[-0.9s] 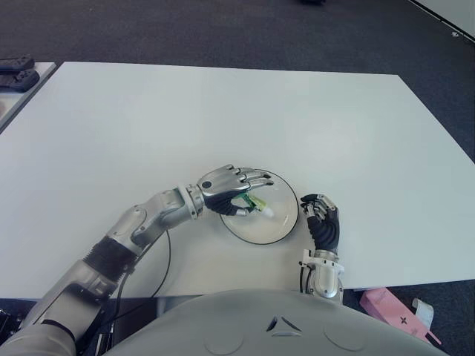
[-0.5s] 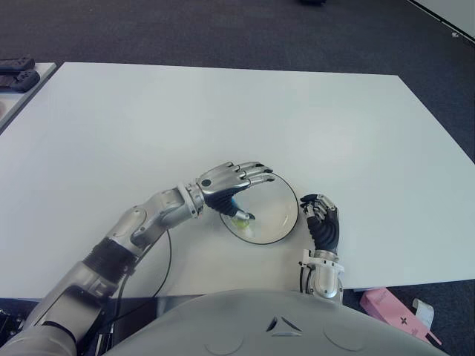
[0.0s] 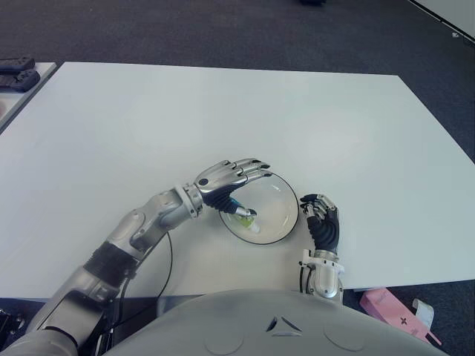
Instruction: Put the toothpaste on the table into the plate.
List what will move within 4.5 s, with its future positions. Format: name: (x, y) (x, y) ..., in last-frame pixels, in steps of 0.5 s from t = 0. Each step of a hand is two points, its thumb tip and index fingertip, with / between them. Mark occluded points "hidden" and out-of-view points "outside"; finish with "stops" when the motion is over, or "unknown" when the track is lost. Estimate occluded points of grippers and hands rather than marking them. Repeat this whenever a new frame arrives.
green toothpaste tube: (227, 206) (227, 206) (227, 206) (227, 206) (227, 206) (227, 206) (229, 206) (233, 206) (237, 206) (240, 206)
left robot hand: (256, 214)/(272, 174) (236, 190)/(237, 155) (215, 167)/(202, 135) (195, 143)/(167, 115) (176, 151)/(148, 131) (164, 161)/(137, 147) (169, 171)/(149, 159) (184, 176)/(173, 164) (198, 182)/(198, 169) (207, 185)/(213, 171)

